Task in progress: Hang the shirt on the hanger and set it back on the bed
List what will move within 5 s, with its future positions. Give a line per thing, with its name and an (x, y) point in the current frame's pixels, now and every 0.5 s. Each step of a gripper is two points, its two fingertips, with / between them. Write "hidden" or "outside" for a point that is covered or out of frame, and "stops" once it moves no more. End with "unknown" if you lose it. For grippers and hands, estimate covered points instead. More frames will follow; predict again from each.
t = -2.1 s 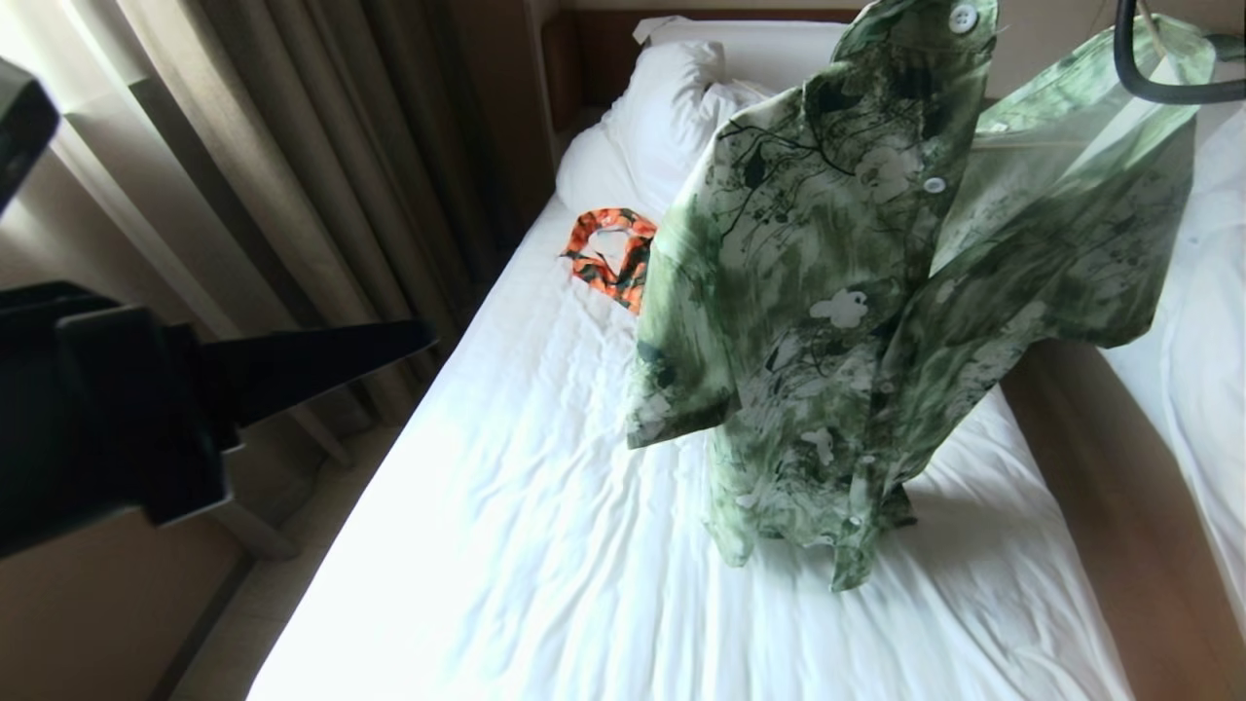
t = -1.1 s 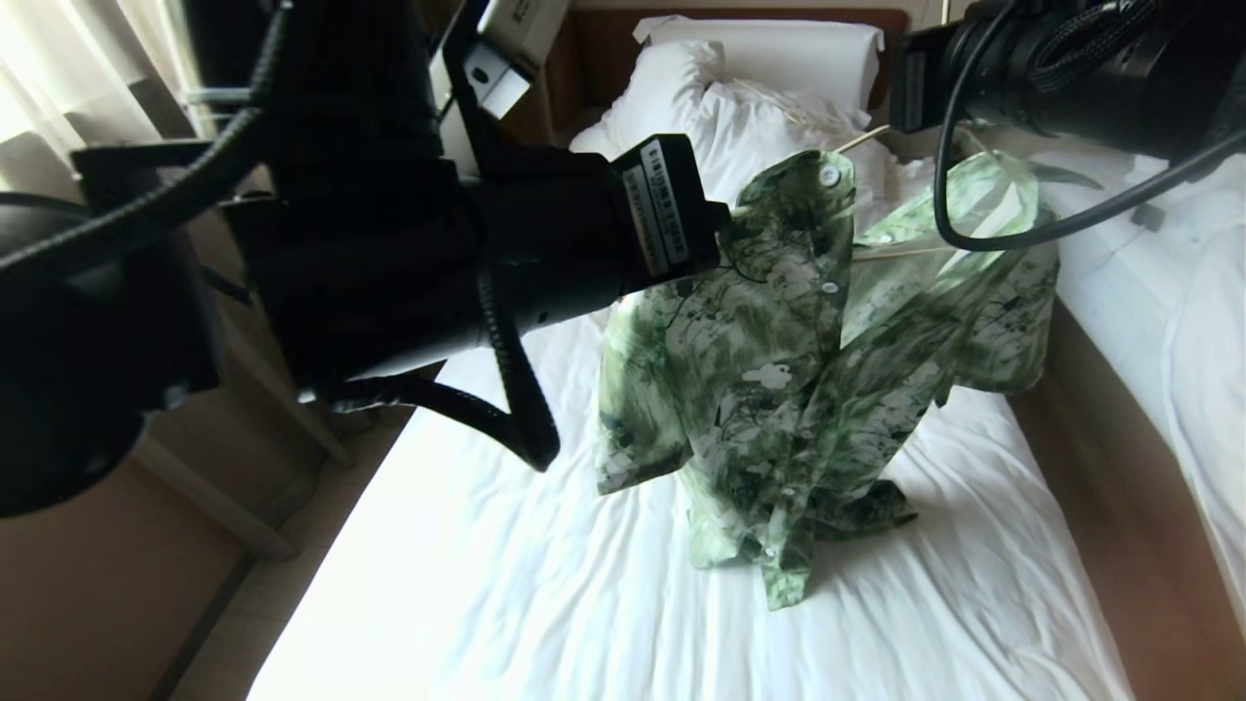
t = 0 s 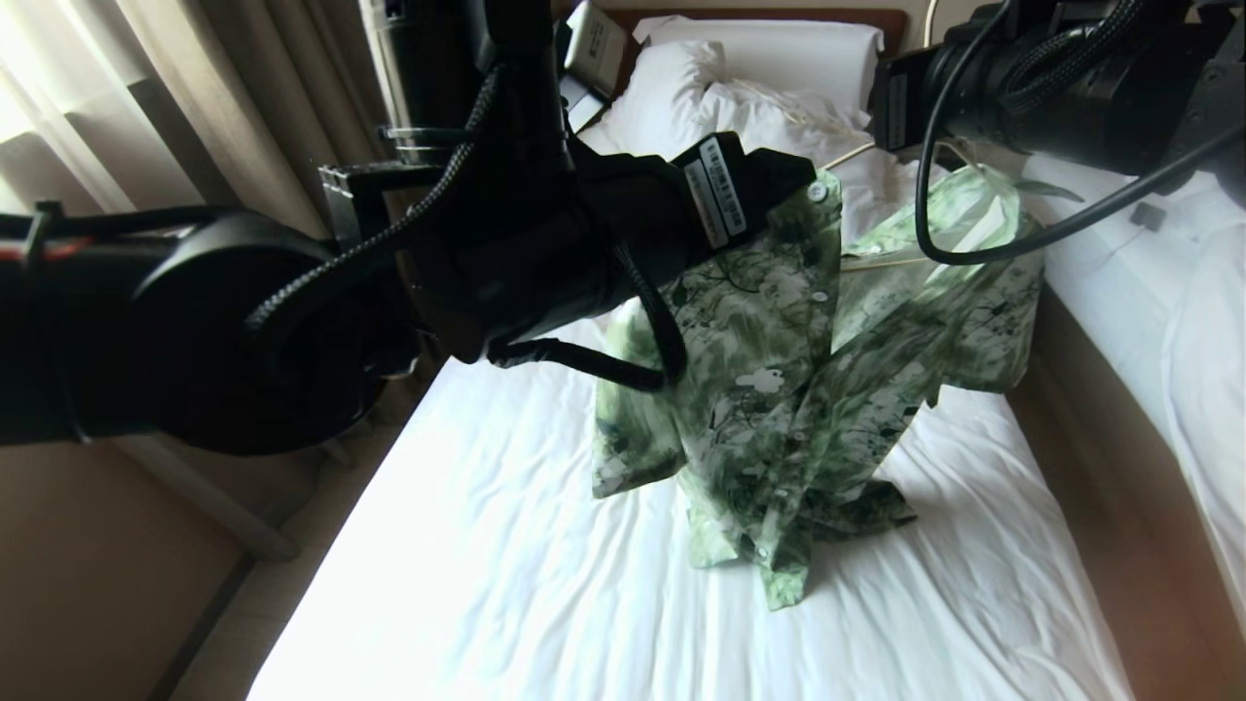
robot's left gripper: (704, 227)/(810, 184) (708, 225)/(831, 189) (676, 228)/(796, 194) (584, 152)/(700, 178) (580, 132)/(697, 208) (630, 135)/(738, 233) (673, 139)/(778, 238) (700, 146)/(804, 243) (726, 156)/(786, 209) (747, 169)/(748, 170) (664, 167)/(665, 168)

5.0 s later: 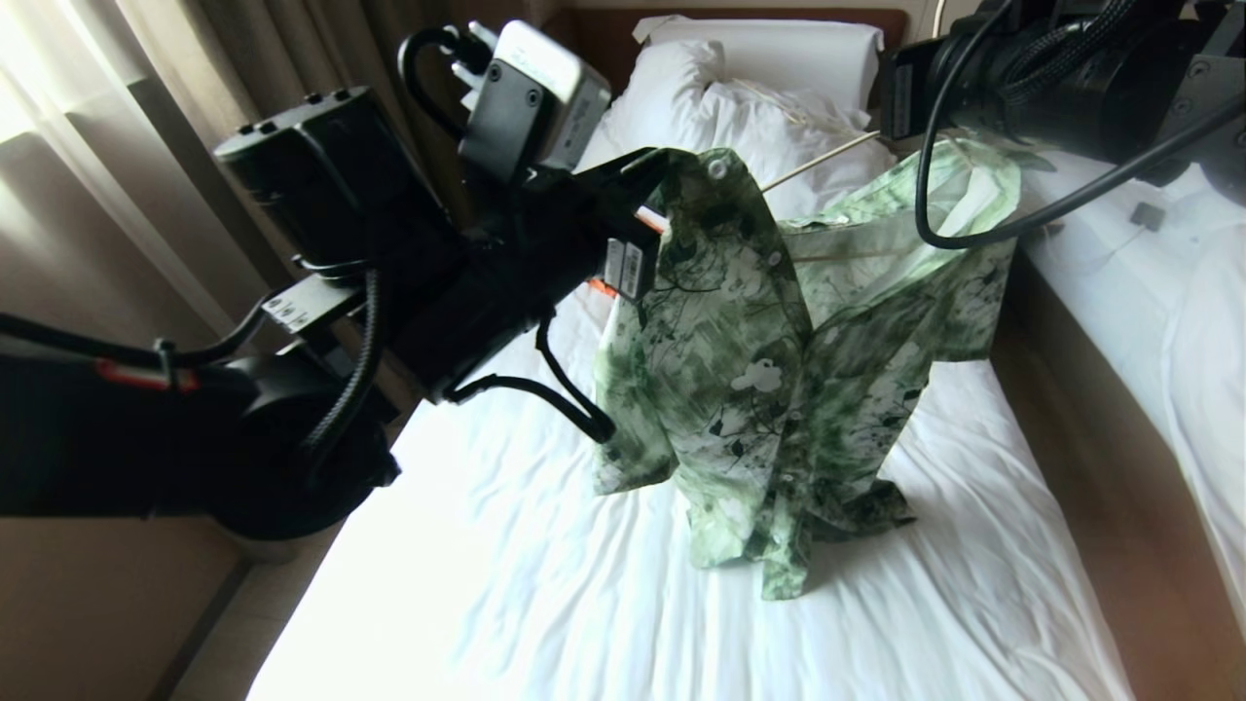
green patterned shirt: (790, 350) (779, 371) (796, 388) (819, 397) (819, 407) (801, 434) (783, 475) stops
thin metal hanger: (876, 193) (857, 210) (849, 222) (842, 232) (819, 240) (793, 280) (777, 363) (820, 443) (810, 467) (799, 478) (797, 481)
robot's left gripper: (664, 167)/(665, 168) (551, 288)/(553, 289) (622, 411)/(623, 412) (626, 391)/(666, 415) (543, 412)/(586, 429) (459, 446)/(460, 446) (441, 447)/(443, 447) (426, 460)/(428, 460) (418, 485)/(420, 485) (405, 486)/(406, 486) (407, 454)/(408, 454)
robot's right gripper: (890, 74)/(898, 72) (876, 86)/(884, 84) (867, 95)/(875, 93) (860, 100)/(868, 98) (842, 118)/(849, 115) (815, 158)/(821, 159) (819, 274)/(825, 275) (851, 368)/(857, 368) (822, 380)/(838, 375) (806, 400)/(855, 383) (845, 397)/(852, 395)

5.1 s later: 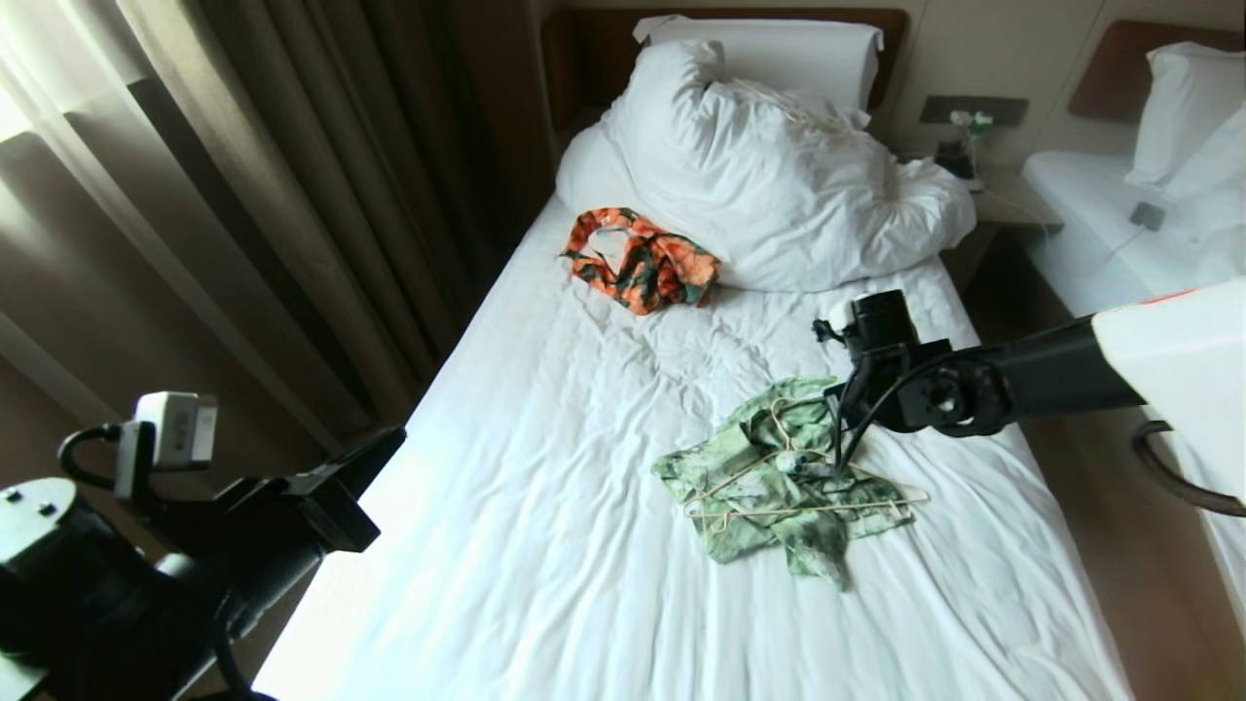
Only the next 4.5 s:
robot's left gripper: (400, 439)/(401, 439) (283, 394)/(286, 394) outside outside outside outside stops
robot's right gripper: (866, 393)/(867, 392) (1019, 348)/(1021, 347) outside outside outside outside outside outside stops

